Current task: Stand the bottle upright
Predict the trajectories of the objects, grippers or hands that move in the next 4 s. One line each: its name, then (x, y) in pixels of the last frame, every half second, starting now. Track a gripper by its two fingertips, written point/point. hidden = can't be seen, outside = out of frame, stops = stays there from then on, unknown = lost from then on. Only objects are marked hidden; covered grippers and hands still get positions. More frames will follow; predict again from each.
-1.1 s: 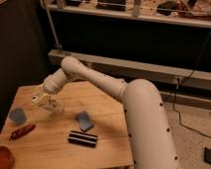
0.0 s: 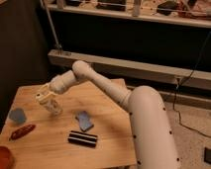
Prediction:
robot's right gripper: (38, 98)/(37, 95) (40, 98)/(39, 95) (41, 97)/(41, 94) (43, 104)/(41, 89) (44, 104)/(42, 89) (45, 104)/(42, 89) (49, 106)/(44, 91) (53, 100)/(48, 85) (60, 98)/(54, 84)

